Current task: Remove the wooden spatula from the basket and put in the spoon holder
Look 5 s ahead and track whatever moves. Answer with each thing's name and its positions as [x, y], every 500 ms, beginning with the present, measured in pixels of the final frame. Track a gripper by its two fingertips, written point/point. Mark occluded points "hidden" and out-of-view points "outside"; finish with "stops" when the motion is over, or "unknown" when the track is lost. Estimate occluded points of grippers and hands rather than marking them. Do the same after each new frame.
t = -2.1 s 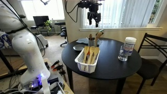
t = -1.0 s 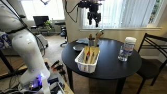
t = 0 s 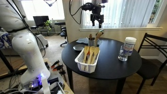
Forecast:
gripper: [100, 28]/[94, 26] [100, 29]/[95, 28] [96, 34]/[93, 33] [94, 35]/[91, 34] [93, 36]/[91, 34] [91, 39]/[89, 38] [88, 44]/[88, 43] [87, 46]/[88, 45] [87, 47]/[88, 47] [86, 46]/[87, 47] [86, 47]/[86, 47]

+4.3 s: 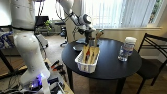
wooden spatula: [85, 54] [84, 53] [84, 52] [86, 49] [88, 45] [89, 40] [90, 34] [91, 28] [91, 28] [90, 32] [89, 35]
gripper: [86, 46]/[87, 47] [86, 46]/[86, 47] [86, 47]/[86, 48] [85, 45]/[86, 45] [87, 36]/[87, 37] [90, 32]/[90, 32] [88, 23]/[88, 23] [90, 17]/[90, 17] [90, 23]/[90, 22] [89, 27]/[89, 27] [90, 28]/[90, 27]

